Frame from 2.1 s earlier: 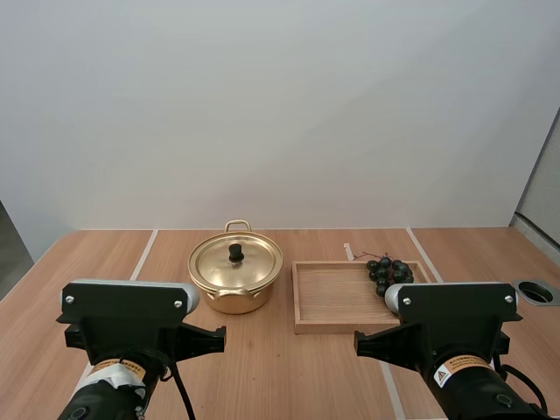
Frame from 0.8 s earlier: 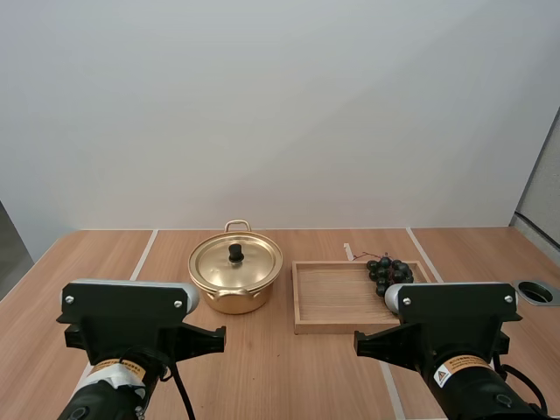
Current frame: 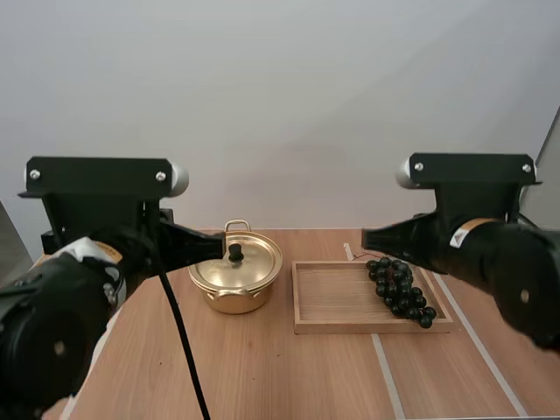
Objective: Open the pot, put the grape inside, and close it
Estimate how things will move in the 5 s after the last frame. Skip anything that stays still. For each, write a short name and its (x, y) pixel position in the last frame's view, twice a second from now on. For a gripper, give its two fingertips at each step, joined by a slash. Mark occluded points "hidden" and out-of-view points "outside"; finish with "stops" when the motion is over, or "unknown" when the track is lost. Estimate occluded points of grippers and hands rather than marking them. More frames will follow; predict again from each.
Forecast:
gold pot lid with black knob: (235, 261) (235, 261) (235, 261) (235, 261) (235, 261) (235, 261) (235, 261) (235, 261) (235, 261) (231, 225) hidden
robot's left gripper: (167, 219)/(167, 219) (167, 174)/(167, 174) (204, 177)/(244, 189) (214, 184)/(252, 194) (230, 185)/(266, 196) (226, 230)/(259, 241) (221, 239)/(253, 251) (222, 240)/(251, 251) (232, 252)/(245, 256) (231, 208)/(243, 212) outside
robot's right gripper: (413, 232)/(413, 232) (414, 144)/(414, 144) (375, 173)/(423, 164) (379, 194)/(423, 181) stops

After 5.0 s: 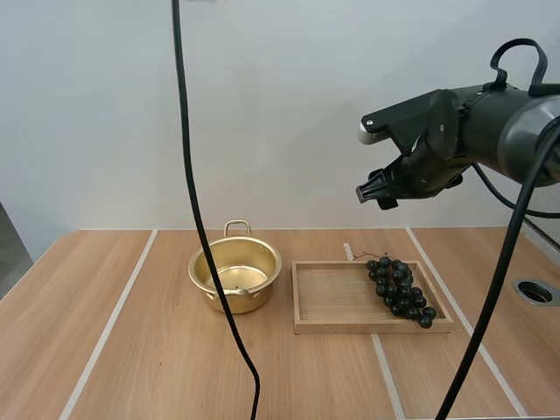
bunch of dark grapes: (400, 291) (400, 291) (400, 291) (400, 291) (398, 292) (399, 291) (402, 286) (400, 240) (378, 203) (355, 167) (309, 173)
robot's right gripper: (381, 198)/(425, 183) (375, 240)/(414, 227) (384, 275)/(420, 260) (383, 287)/(419, 272) (379, 297)/(414, 283) (382, 296)/(408, 286) (385, 284)/(405, 277) (403, 224)/(405, 224) (395, 173)/(397, 172) (360, 133)/(361, 133) (307, 135)/(308, 135)

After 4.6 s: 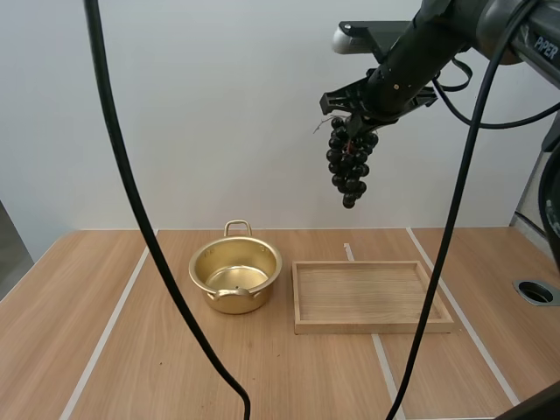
bunch of dark grapes: (351, 159) (298, 176) (245, 193) (237, 217) (239, 243) (234, 257) (229, 269) stops
robot's right gripper: (351, 132)/(353, 132) (292, 141)/(293, 141) (244, 165)/(245, 164) (239, 196)/(240, 195) (240, 219)/(241, 219) (246, 256)/(247, 255) (232, 265)/(233, 265) (224, 268)/(225, 268) (222, 268)/(235, 261) (217, 269)/(246, 253) (264, 191)/(295, 171)

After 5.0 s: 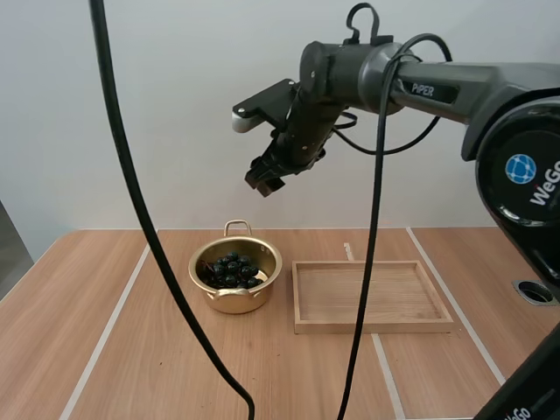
gold pot lid with black knob: hidden hidden (207, 24) (217, 132) (220, 182) (225, 211) (229, 234) (231, 248) (234, 256) stops
robot's left gripper: outside outside outside (212, 119)/(228, 124) (217, 166)/(232, 171) (223, 206)/(236, 210) (227, 221)/(239, 224) (229, 237)/(241, 240) (232, 246)/(244, 249) stops
robot's right gripper: (264, 191)/(295, 171) (387, 150)/(427, 136) (396, 139)/(438, 129) (390, 142)/(432, 133) (383, 142)/(424, 135) (381, 142)/(423, 135) (382, 139)/(424, 132) stops

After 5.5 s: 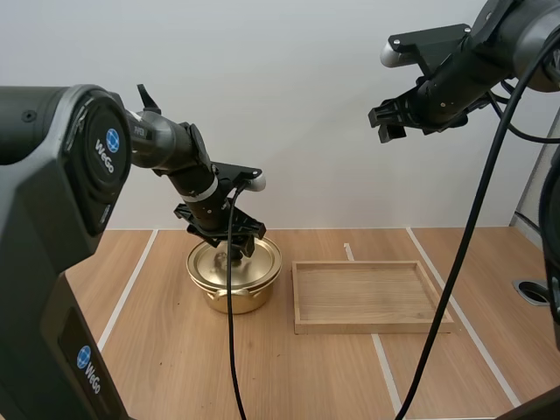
robot's left gripper: (220, 244)/(252, 252) (218, 239)/(250, 250) (216, 200)/(249, 212) (224, 149)/(227, 150) (209, 45)/(209, 45) outside (138, 97)/(139, 97) (124, 187)/(124, 187) (117, 227)/(117, 227) (151, 260)/(151, 260) (160, 292)/(160, 292)
robot's right gripper: (383, 135)/(425, 128) (383, 135)/(424, 128) (403, 131)/(403, 131) (401, 116)/(401, 116) (400, 74)/(400, 74) (364, 39)/(364, 39) (362, 92)/(362, 92) (383, 154)/(383, 154) (400, 209)/(400, 209) (409, 244)/(409, 244) (401, 282)/(401, 282)

